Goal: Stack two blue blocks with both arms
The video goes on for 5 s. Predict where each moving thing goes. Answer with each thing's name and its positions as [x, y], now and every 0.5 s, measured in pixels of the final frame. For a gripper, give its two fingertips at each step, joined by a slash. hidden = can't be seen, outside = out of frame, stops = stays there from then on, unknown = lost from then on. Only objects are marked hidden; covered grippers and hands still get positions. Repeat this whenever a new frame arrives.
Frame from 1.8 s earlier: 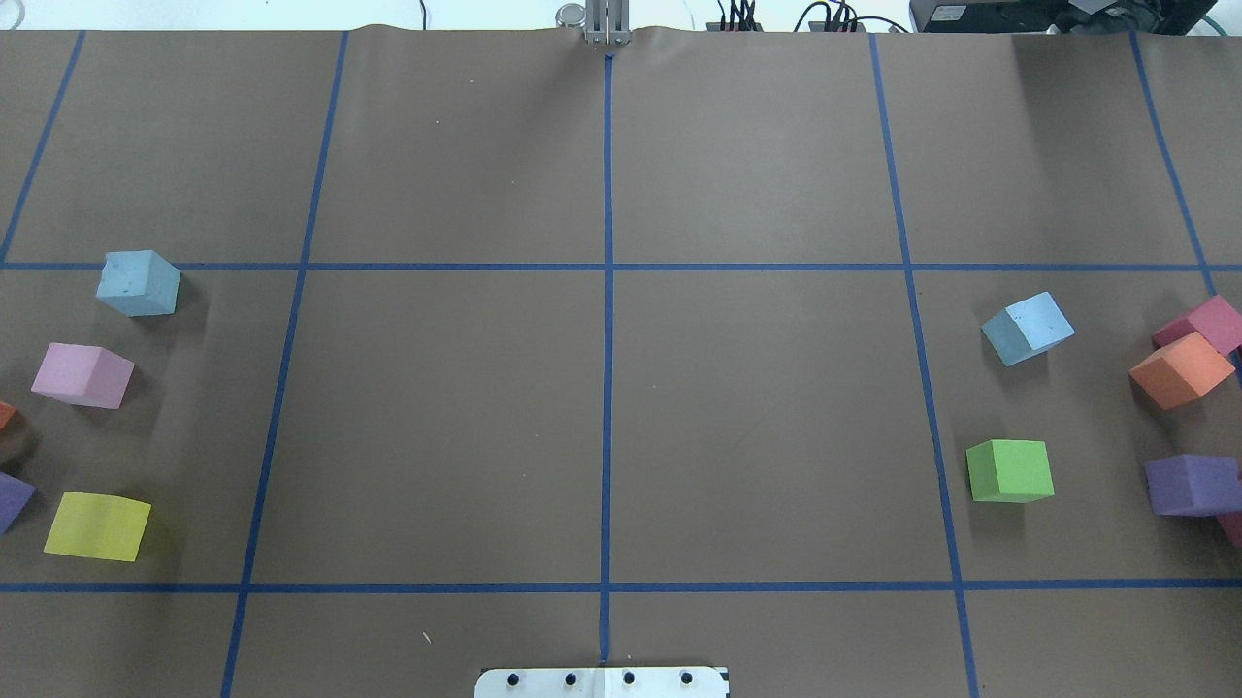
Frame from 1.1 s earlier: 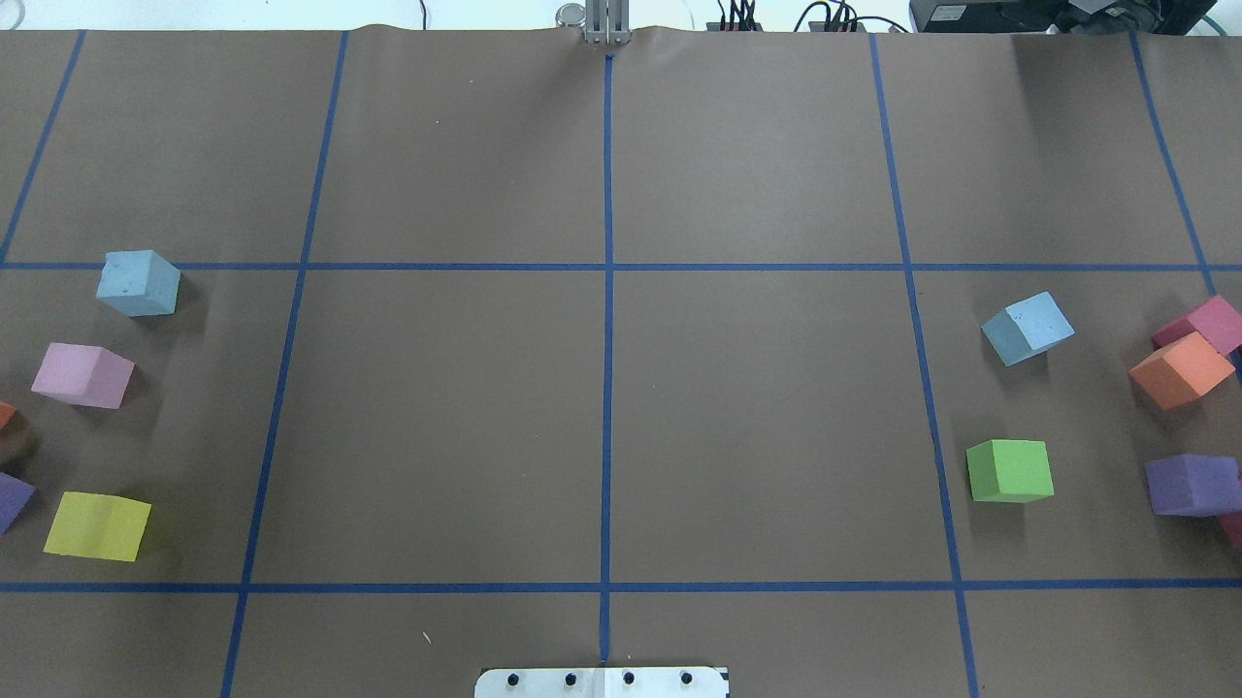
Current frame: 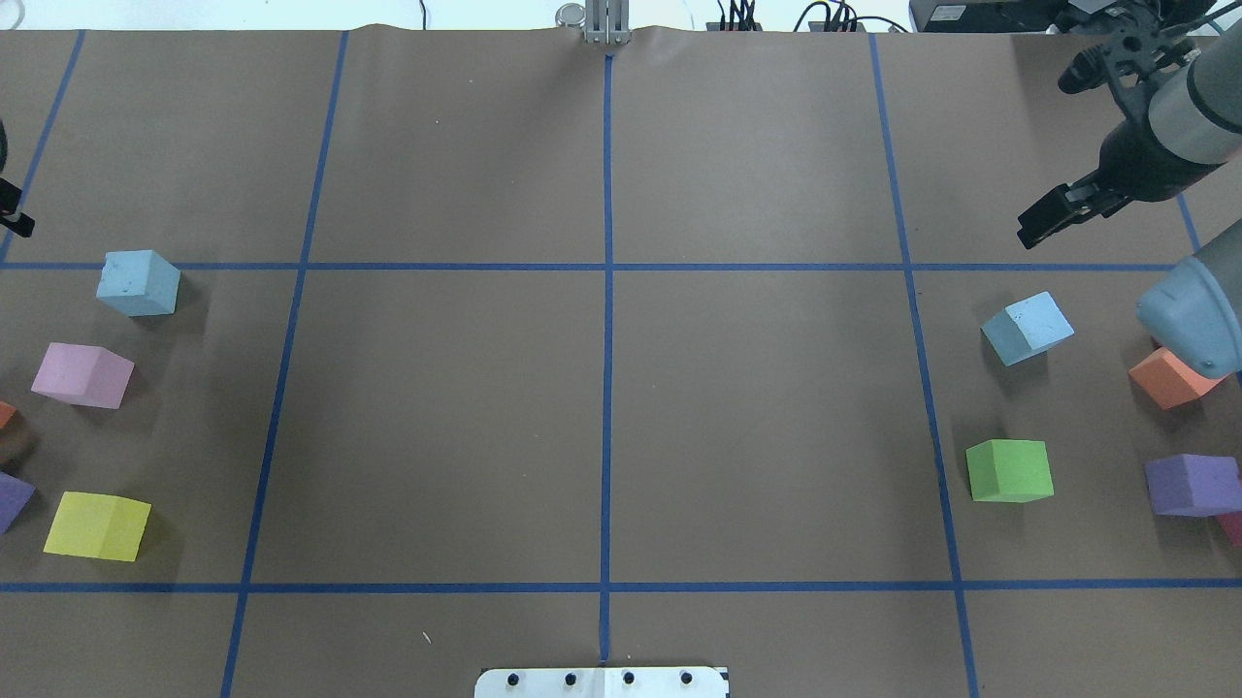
light blue block: [1027, 330] [1027, 330] [1027, 330] [1027, 330] [1027, 330] [1027, 330] [1027, 330] [1018, 324] [984, 301] [923, 282] [797, 287]
robot's left gripper: outside/[31, 232] [69, 251]/[141, 244] [84, 255]/[156, 248] [84, 256]/[156, 249] [84, 257]/[155, 250] [83, 257]/[154, 250] [84, 257]/[155, 250] [83, 257]/[154, 250] [80, 262]/[151, 255] [79, 267]/[149, 260] [99, 277]/[165, 270]
robot's right gripper: [1027, 241]/[1099, 211] [1021, 263]/[1092, 234] [1013, 281]/[1082, 253] [987, 307]/[1049, 283] [1003, 319]/[1064, 295] [1010, 328]/[1071, 304] [1003, 337]/[1060, 315] [1000, 336]/[1041, 319] [966, 311]/[1004, 295] [862, 278]/[905, 269] [729, 286]/[777, 284]

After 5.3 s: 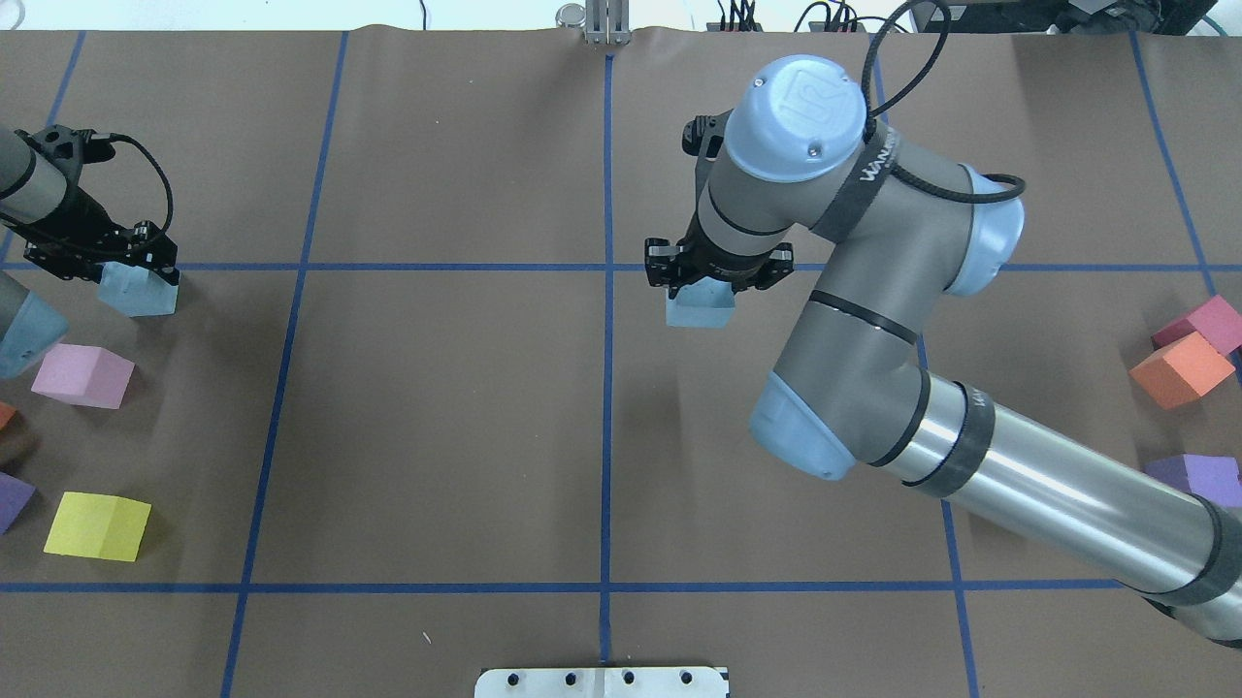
light blue block: [140, 285] [160, 275] [214, 231] [324, 231] [371, 242] [437, 248] [519, 267] [571, 293] [591, 309] [602, 323] [606, 326]
light blue block: [701, 297] [652, 303] [609, 319] [608, 333] stops
robot's left gripper: [114, 285]/[176, 278] [146, 275]/[186, 269] [203, 232]/[244, 222] [312, 233]/[353, 219] [363, 246]/[404, 231] [418, 250]/[459, 237] [499, 265]/[541, 259] [557, 283]/[599, 280] [575, 318]/[617, 311] [582, 326]/[625, 318] [584, 325]/[629, 317]
robot's right gripper: [678, 290]/[727, 291] [610, 296]/[658, 299] [589, 313]/[634, 315] [589, 331]/[632, 330] [583, 333]/[639, 331] [586, 286]/[659, 286] [688, 246]/[760, 242] [759, 217]/[832, 215] [795, 205]/[868, 203] [816, 202]/[891, 200] [821, 202]/[895, 201]

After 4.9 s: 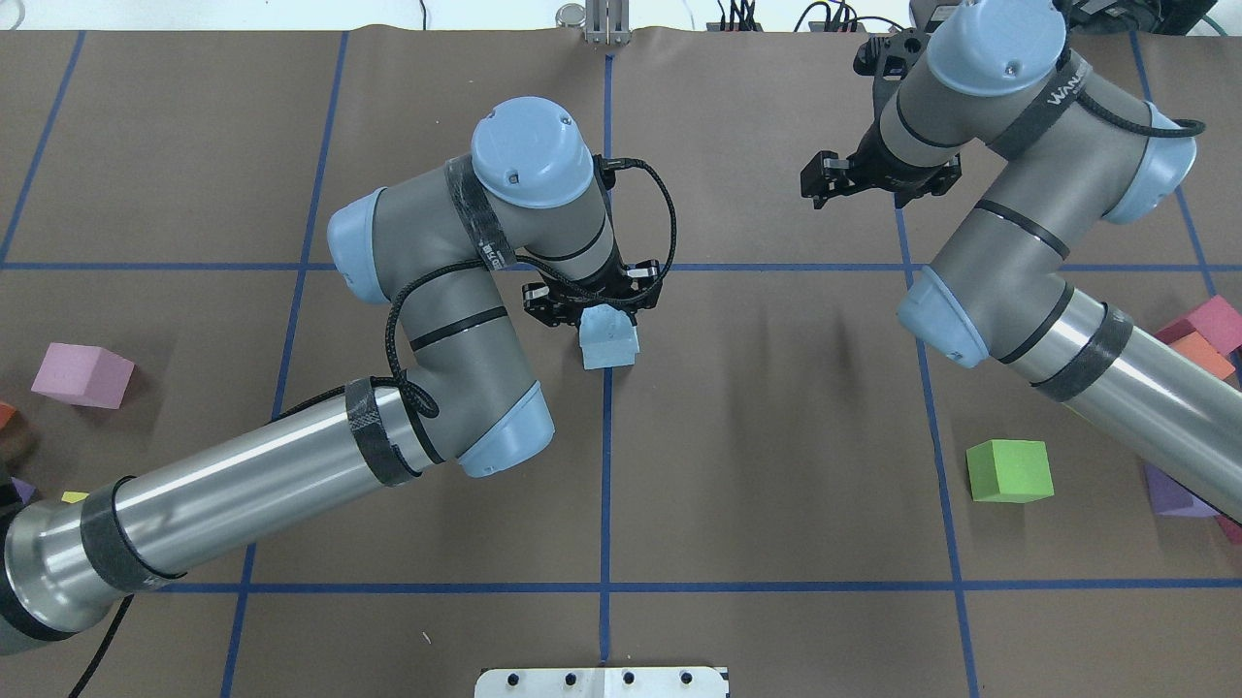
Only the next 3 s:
robot's left gripper: [586, 325]/[630, 317] [581, 324]/[625, 317] [569, 323]/[634, 312] [555, 302]/[630, 288] [420, 237]/[498, 225] [166, 188]/[241, 191] outside/[5, 247]
robot's right gripper: [820, 202]/[895, 201] [821, 203]/[896, 201] [822, 203]/[896, 201] [836, 181]/[912, 182] [960, 130]/[1039, 134] [1153, 155]/[1237, 166] outside

